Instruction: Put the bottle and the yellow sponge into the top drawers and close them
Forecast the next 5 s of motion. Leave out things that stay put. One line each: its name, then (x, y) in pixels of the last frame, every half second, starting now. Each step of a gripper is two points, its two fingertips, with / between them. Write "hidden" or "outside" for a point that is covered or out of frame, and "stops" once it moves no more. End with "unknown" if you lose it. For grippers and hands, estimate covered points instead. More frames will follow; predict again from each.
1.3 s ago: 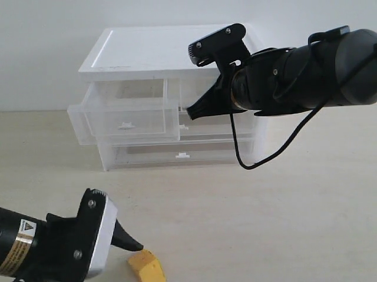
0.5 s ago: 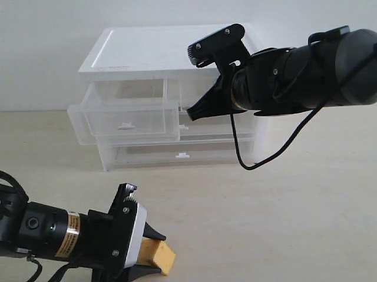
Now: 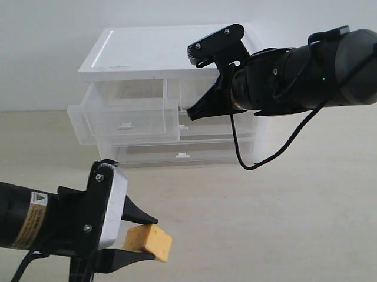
yellow sponge: (148, 242) (139, 184) (131, 127) (123, 69) (127, 92) (131, 109) (131, 109) (133, 101) (135, 88) stops
small clear plastic drawer: (128, 112) (128, 112) (128, 112) (128, 112) (127, 113) (127, 114) (128, 113) (132, 104) (134, 93) stops
robot's left gripper: (157, 226)/(155, 259) (111, 131)/(117, 169) (116, 39)/(127, 71) (123, 54)/(134, 80) (111, 41)/(136, 81) (78, 78)/(80, 79) (106, 136)/(108, 137) (134, 126)/(135, 126) (125, 90)/(127, 90) (84, 82)/(86, 83) outside
robot's right gripper: (221, 96)/(221, 96) (220, 97)/(220, 97) (219, 98)/(219, 98) (217, 98)/(217, 98) (216, 99)/(216, 99) (216, 99)/(216, 99) (216, 100)/(216, 100) (216, 100)/(216, 100) (216, 100)/(216, 100) (225, 84)/(225, 84) (305, 61)/(305, 61)

